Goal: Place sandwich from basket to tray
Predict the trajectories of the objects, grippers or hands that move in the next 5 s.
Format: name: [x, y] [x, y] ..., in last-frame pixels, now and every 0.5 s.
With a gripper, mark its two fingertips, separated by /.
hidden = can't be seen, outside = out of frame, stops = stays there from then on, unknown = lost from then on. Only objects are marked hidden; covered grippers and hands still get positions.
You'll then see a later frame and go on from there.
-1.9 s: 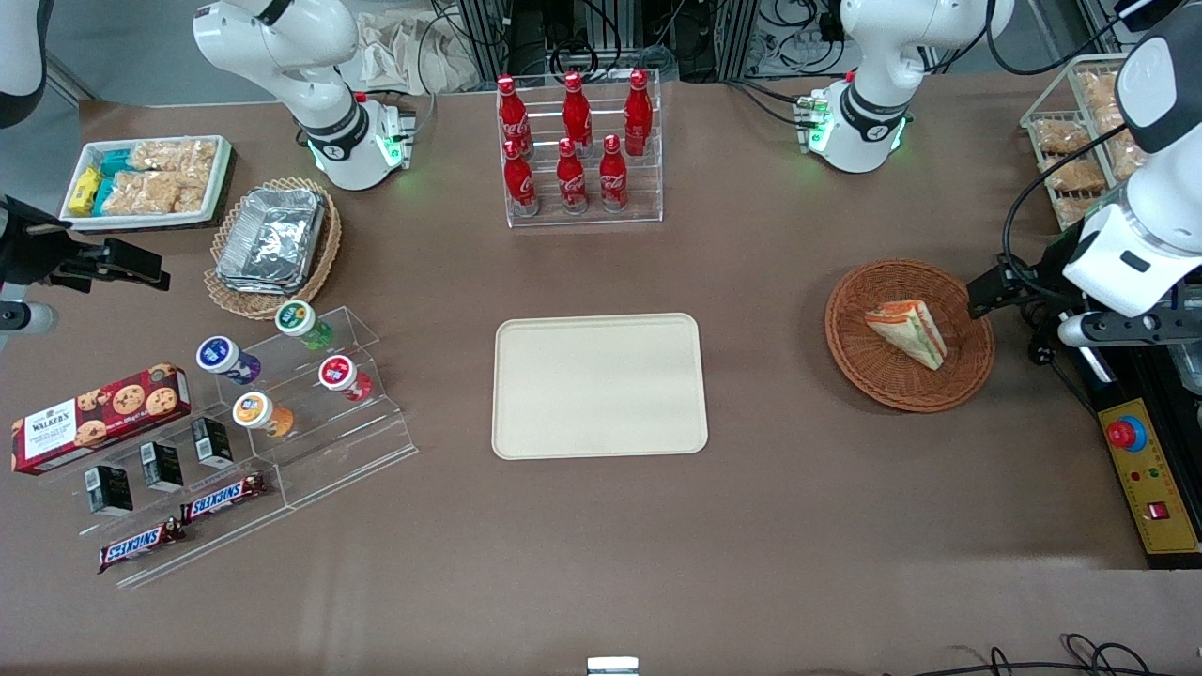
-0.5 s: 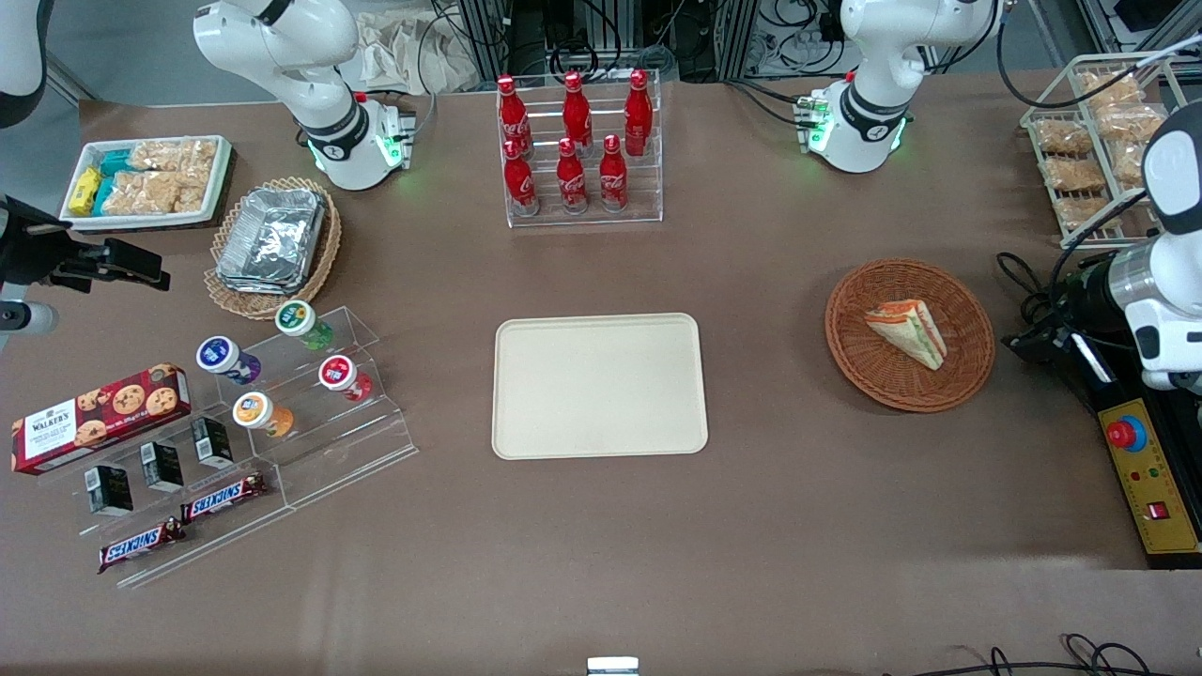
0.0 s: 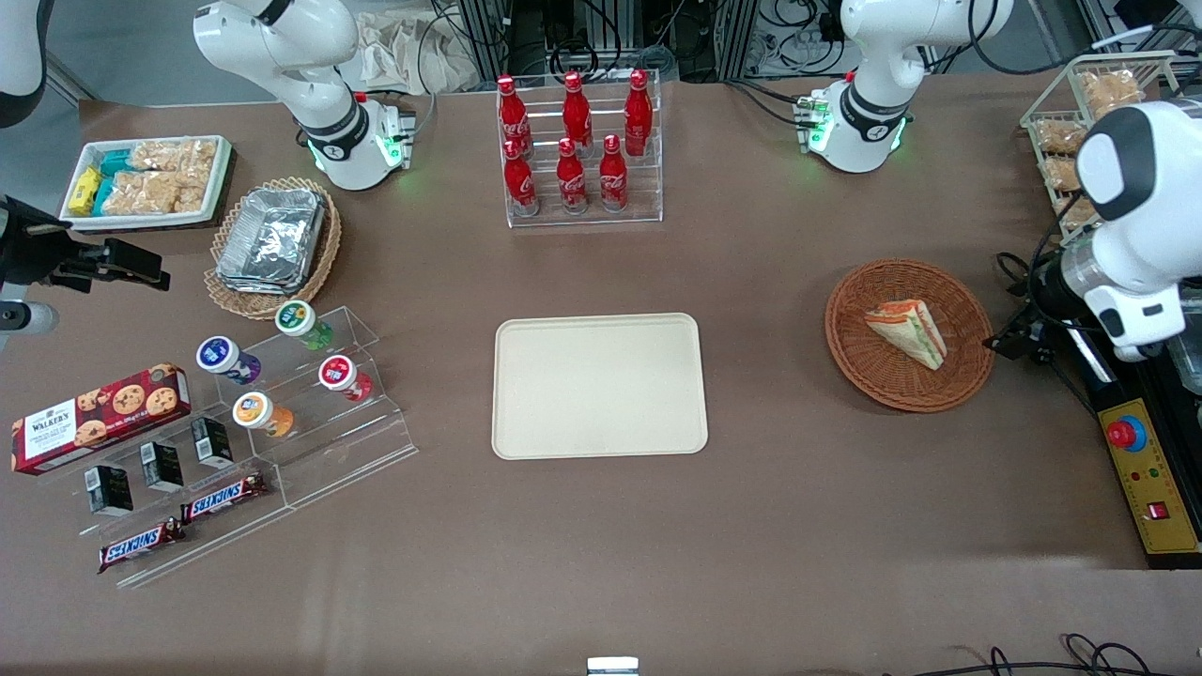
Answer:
triangular sandwich: [909, 330] [909, 330] [909, 330] [909, 330] [909, 330] [909, 330] [918, 333] [906, 329] [888, 323] [871, 317] [775, 358]
gripper: [992, 347]/[1012, 297] [950, 340]/[964, 292] [929, 337]/[942, 293] [918, 336]/[931, 294] [908, 341]/[921, 301] [905, 334]/[911, 315] [911, 334]/[916, 320] [930, 318]/[934, 309] [961, 295]/[969, 286] [886, 290]/[899, 285] [756, 332]/[770, 331]

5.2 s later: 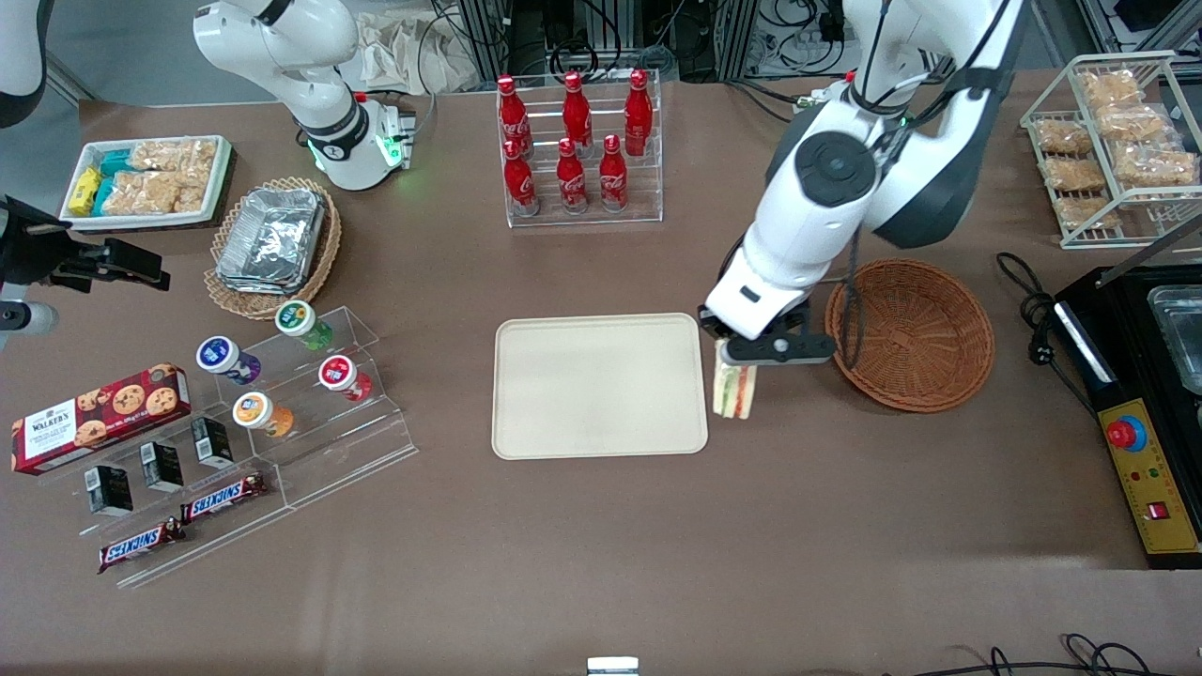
triangular sandwich: [734, 377] [711, 406] [685, 412] [672, 403] [672, 400] stops
gripper: [727, 345]/[741, 344] [703, 383]/[715, 382] [673, 392]/[685, 391] [664, 385]/[675, 384] [667, 378]/[676, 378] [663, 376]/[686, 374] [661, 379]/[710, 373] [687, 373]/[741, 365] [765, 375]/[826, 364] [907, 372]/[977, 359] [1038, 321]/[1118, 311]

